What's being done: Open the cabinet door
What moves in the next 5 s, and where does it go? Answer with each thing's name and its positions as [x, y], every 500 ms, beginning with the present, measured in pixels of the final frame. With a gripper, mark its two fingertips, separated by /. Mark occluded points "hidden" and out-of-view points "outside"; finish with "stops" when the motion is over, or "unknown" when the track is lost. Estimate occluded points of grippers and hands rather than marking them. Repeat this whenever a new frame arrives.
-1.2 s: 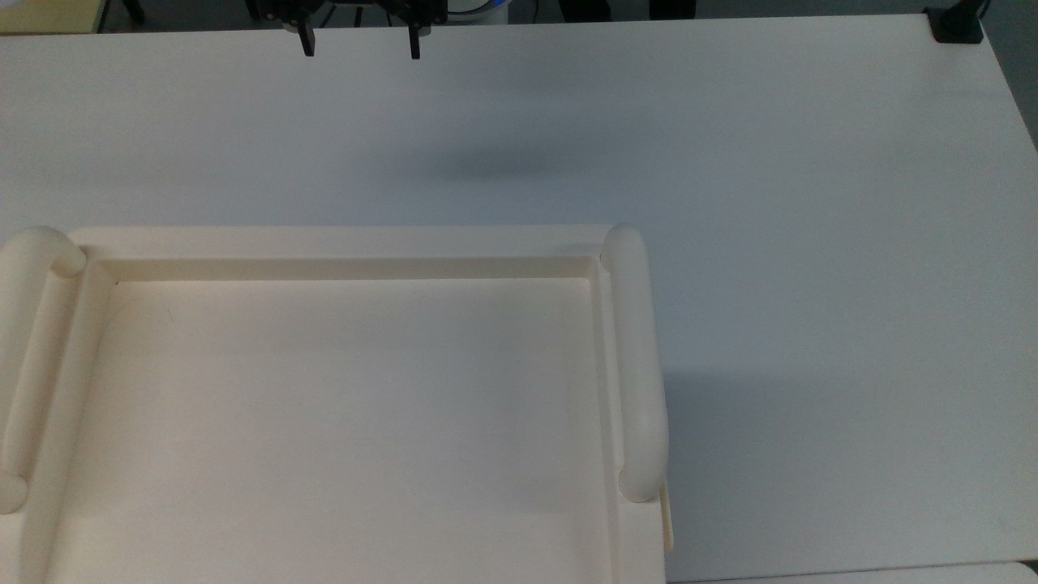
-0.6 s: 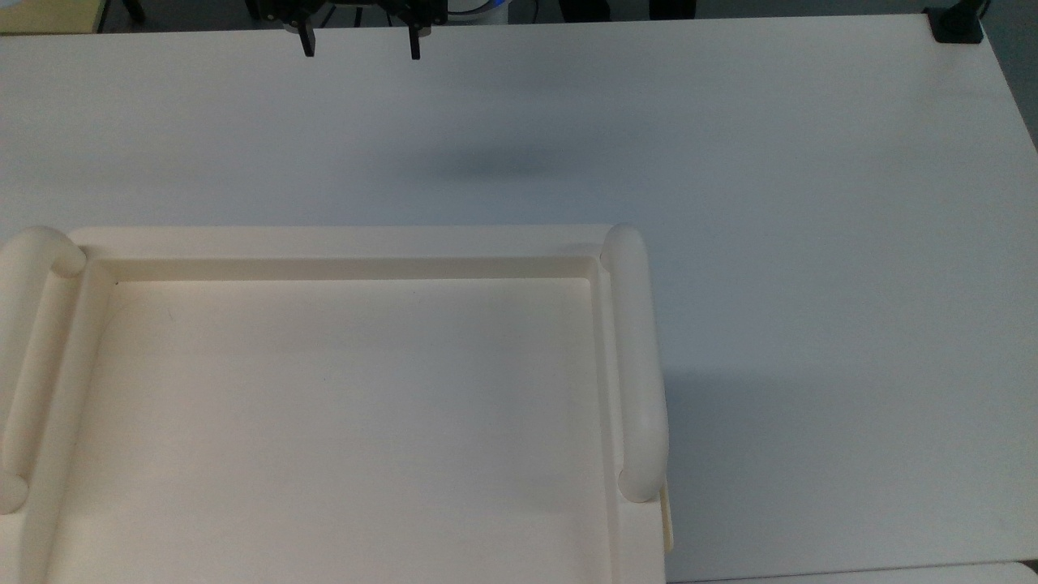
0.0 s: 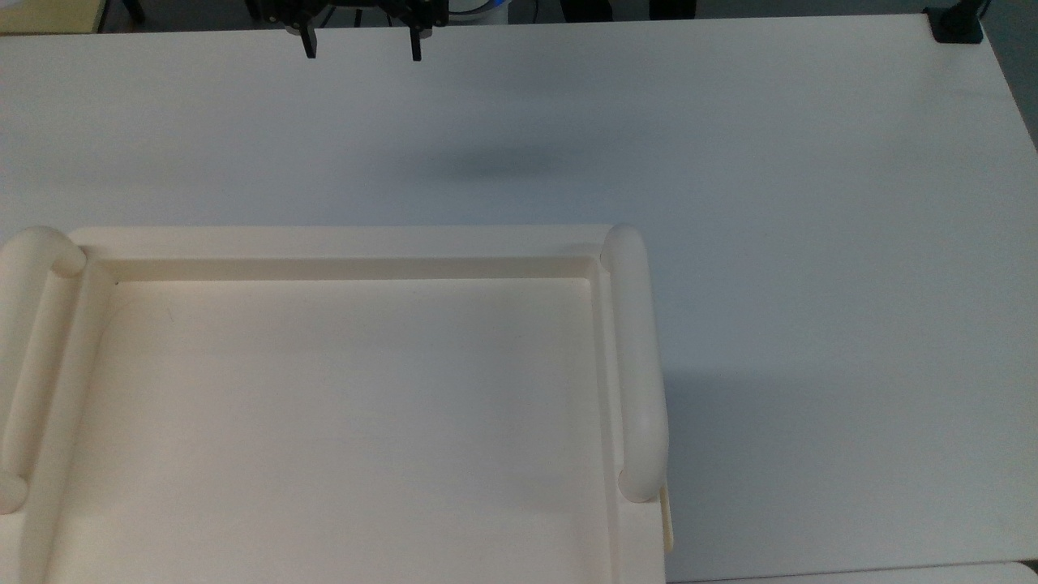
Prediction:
gripper: [322, 56]/[417, 59] [325, 80]/[422, 83] [356, 145]/[458, 150] [403, 201]/[512, 205] [454, 246]/[566, 246] [466, 265]/[575, 266] [487, 286]/[564, 285] [506, 291]/[543, 292] [523, 295]/[540, 295] [519, 267]/[536, 268] [455, 192]/[522, 200]

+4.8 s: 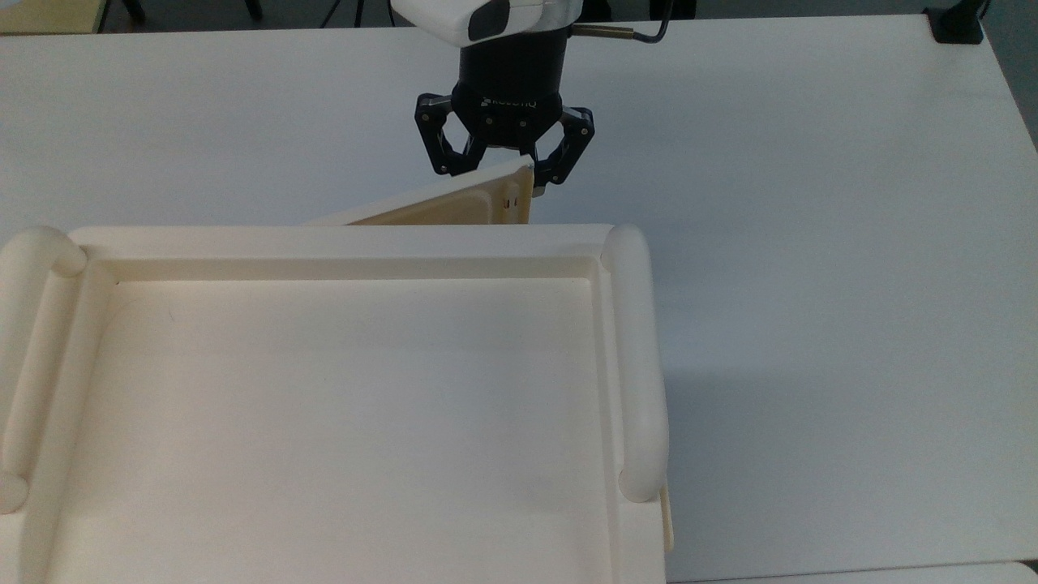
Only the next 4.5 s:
cream cabinet door: [370, 266] [359, 250] [354, 243] [352, 240] [345, 236] [289, 205] [169, 177] [200, 175] [216, 175] [214, 175]
gripper: [476, 216]/[520, 220] [416, 115]/[514, 123] [408, 76]/[520, 80] [462, 105]/[589, 102] [469, 157]/[587, 154] [368, 130]/[477, 134] [357, 116]/[459, 116] [355, 97]/[450, 95] [347, 74]/[440, 75] [338, 68]/[431, 73]

